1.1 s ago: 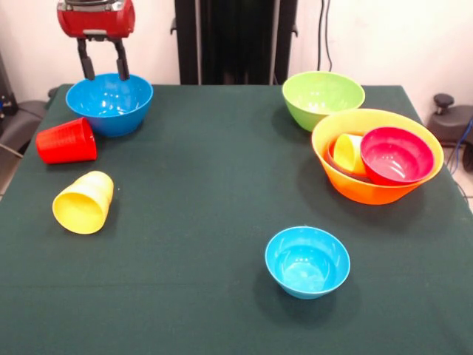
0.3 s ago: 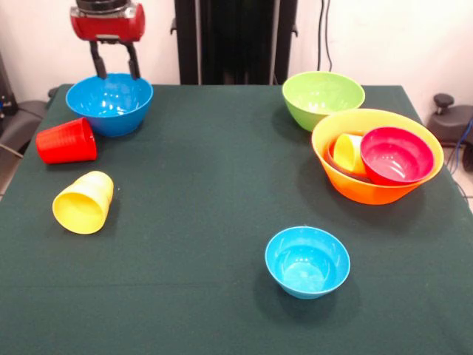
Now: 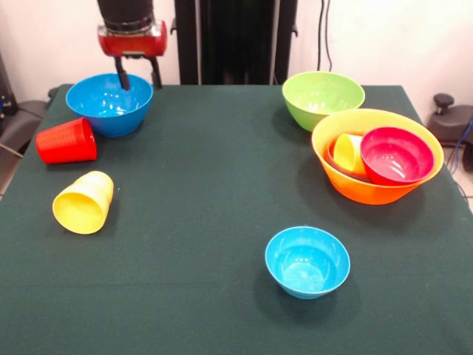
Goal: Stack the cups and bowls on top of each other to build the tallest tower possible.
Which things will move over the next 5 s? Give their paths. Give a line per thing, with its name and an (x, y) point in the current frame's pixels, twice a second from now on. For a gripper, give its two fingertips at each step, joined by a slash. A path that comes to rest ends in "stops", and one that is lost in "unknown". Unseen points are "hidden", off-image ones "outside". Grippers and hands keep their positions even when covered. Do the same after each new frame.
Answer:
large blue bowl: (109, 104) (110, 98) (109, 92) (103, 96) (95, 108) (91, 102) (88, 86) (85, 84) (84, 84) (75, 84) (56, 98)
red plastic cup: (67, 141) (67, 141) (67, 141) (67, 141) (62, 153) (56, 165) (51, 170) (54, 168) (58, 162) (63, 152) (67, 141)
gripper: (158, 89)/(135, 90) (175, 106)/(154, 107) (171, 114)/(150, 114) (155, 106)/(135, 105) (138, 100)/(118, 98) (135, 102)/(115, 99) (133, 109)/(116, 107) (128, 108)/(114, 105) (128, 108)/(114, 105) (121, 107)/(110, 105) (106, 118)/(85, 114)

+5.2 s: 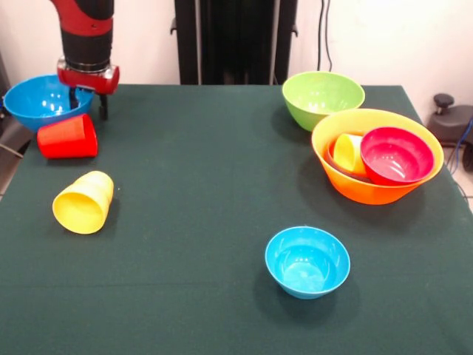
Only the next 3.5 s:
large blue bowl: (49, 104) (44, 105) (37, 106) (34, 107) (67, 104) (122, 103) (196, 107) (242, 109)
red plastic cup: (68, 138) (68, 138) (68, 138) (68, 138) (64, 150) (59, 164) (54, 171) (54, 172)
gripper: (103, 120)/(82, 116) (90, 127)/(69, 122) (76, 124)/(73, 123) (73, 123)/(72, 123) (92, 112)/(92, 112) (161, 113)/(161, 113) (238, 120)/(238, 120) (291, 121)/(291, 121)

